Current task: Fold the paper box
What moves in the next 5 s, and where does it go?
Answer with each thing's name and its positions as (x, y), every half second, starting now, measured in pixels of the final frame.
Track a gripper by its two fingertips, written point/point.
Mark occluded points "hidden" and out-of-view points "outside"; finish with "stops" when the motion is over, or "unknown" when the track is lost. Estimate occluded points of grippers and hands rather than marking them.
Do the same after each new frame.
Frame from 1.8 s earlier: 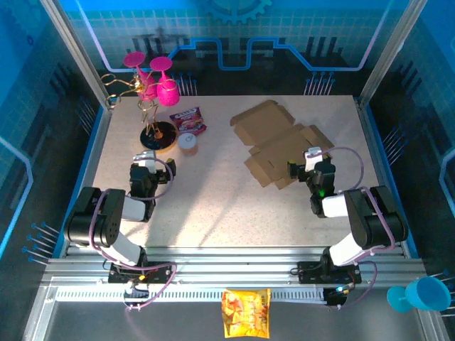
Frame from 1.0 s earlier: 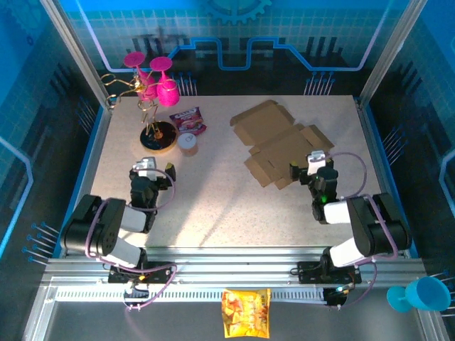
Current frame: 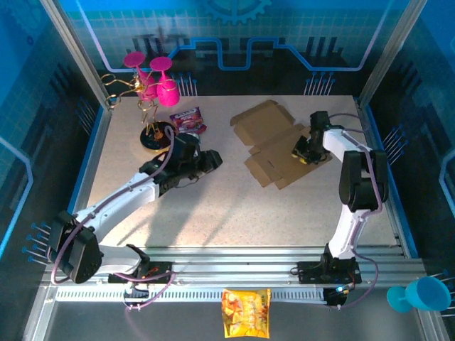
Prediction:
brown cardboard box: (280, 144) (259, 155) (258, 158) (258, 158) (258, 157) (257, 156) (256, 155) (255, 154) (255, 151) (258, 144) (266, 138)
robot's left gripper: (211, 165)/(219, 160) (218, 183)/(228, 175) (217, 199)/(225, 187) (234, 200)/(240, 187) (234, 198)/(237, 186) (231, 191)/(231, 191) (230, 186)/(230, 186) (229, 186)/(229, 186) (228, 185)/(228, 185) (222, 178)/(228, 159) (216, 166)/(220, 147)
robot's right gripper: (295, 155)/(300, 159) (262, 174)/(266, 179) (272, 145)/(278, 151) (293, 148)/(299, 155) (296, 152)/(301, 161) (300, 160)/(304, 169) (302, 165)/(305, 175) (303, 165)/(305, 175) (300, 166)/(300, 167) (304, 152)/(304, 153) (309, 140)/(309, 140)

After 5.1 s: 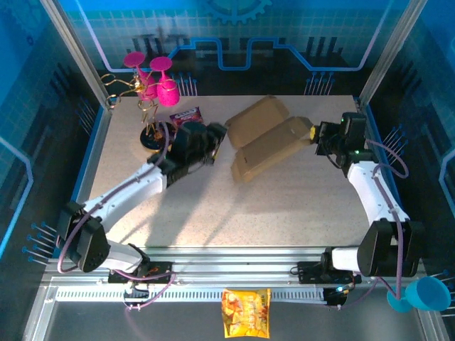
brown cardboard box: (267, 137) (268, 133) (268, 129) (273, 120) (278, 111) (265, 127) (262, 155) (267, 162) (268, 164) (267, 167) (268, 170)
robot's left gripper: (218, 149)/(225, 132) (258, 157)/(281, 174) (257, 154)/(272, 169) (261, 147)/(262, 147) (254, 113)/(255, 113) (238, 130)/(238, 130) (236, 139)/(236, 139) (244, 147)/(244, 148) (249, 147)/(249, 148) (249, 149)/(249, 150) (221, 127)/(235, 124)
robot's right gripper: (312, 131)/(312, 131) (314, 121)/(314, 122) (313, 125)/(313, 125) (321, 111)/(318, 130) (352, 91)/(357, 115) (341, 95)/(352, 118) (286, 107)/(298, 123) (268, 111)/(277, 130) (272, 122)/(277, 134) (275, 131)/(275, 131) (286, 130)/(286, 130)

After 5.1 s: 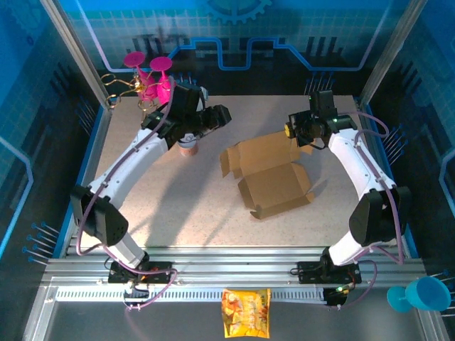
brown cardboard box: (269, 170) (268, 170) (266, 170) (264, 171) (264, 172) (262, 174) (262, 174) (263, 173) (264, 168) (268, 160) (270, 158)
robot's left gripper: (217, 126)/(229, 119) (232, 140)/(240, 129) (236, 147)/(244, 135) (241, 145)/(245, 137) (240, 146)/(240, 146) (238, 145)/(238, 145) (238, 144)/(238, 144) (237, 144)/(237, 144) (221, 140)/(228, 126) (206, 173)/(208, 169) (230, 164)/(230, 159)
robot's right gripper: (286, 130)/(287, 130) (286, 130)/(286, 130) (286, 130)/(286, 130) (284, 134)/(284, 134) (284, 132)/(284, 143) (269, 132)/(269, 143) (262, 132)/(262, 139) (261, 133)/(261, 136) (265, 132)/(265, 132) (279, 124)/(279, 125) (286, 124)/(285, 125)

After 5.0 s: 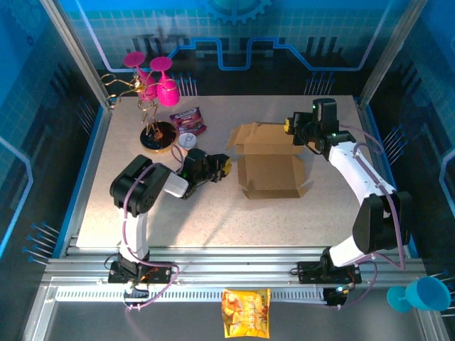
robot's left gripper: (230, 164)/(230, 159) (234, 160)/(234, 153) (240, 160)/(239, 152) (239, 162)/(242, 153) (238, 168)/(245, 160) (224, 181)/(232, 170) (208, 153)/(217, 147) (224, 151)/(236, 150) (233, 153)/(237, 153) (232, 154)/(240, 152) (213, 148)/(216, 147)
robot's right gripper: (286, 124)/(286, 124) (287, 124)/(287, 124) (287, 123)/(287, 124) (287, 124)/(287, 124) (287, 124)/(287, 125) (284, 124)/(284, 124) (277, 126)/(277, 126) (273, 131)/(273, 131) stops

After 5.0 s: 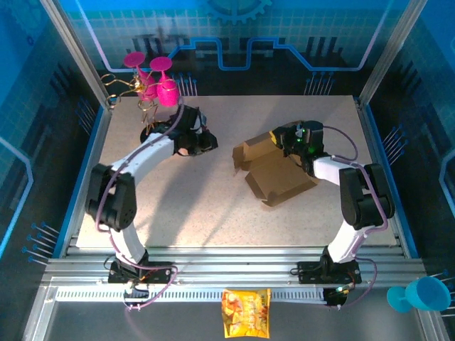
robot's left gripper: (213, 147)/(216, 146) (228, 161)/(235, 161) (235, 163)/(242, 163) (236, 160)/(245, 161) (237, 156)/(247, 156) (238, 153)/(251, 153) (242, 150)/(250, 150) (241, 150)/(250, 149) (243, 148)/(249, 147) stops

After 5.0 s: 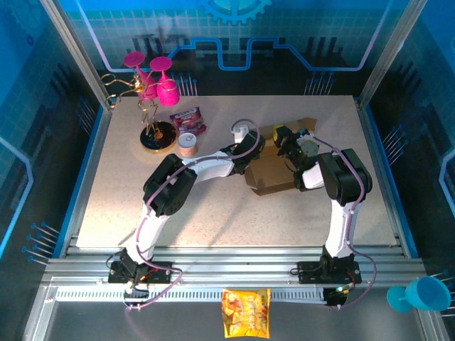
brown cardboard box: (279, 156) (277, 154) (275, 153) (269, 158) (263, 162) (260, 166) (261, 163) (262, 162) (263, 157) stops
robot's left gripper: (243, 147)/(248, 146) (244, 146)/(245, 146) (235, 147)/(236, 147) (220, 142)/(221, 142) (222, 148)/(223, 148) (223, 148)/(224, 148) (223, 147)/(224, 146) (224, 145)/(225, 145) (224, 140)/(225, 140) stops
robot's right gripper: (274, 127)/(274, 127) (273, 126)/(273, 126) (280, 119)/(277, 133) (310, 104)/(312, 113) (283, 110)/(290, 119) (280, 117)/(286, 123) (280, 115)/(281, 117) (282, 110)/(288, 123) (295, 142)/(301, 151) (290, 139)/(295, 146) (280, 138)/(284, 144)

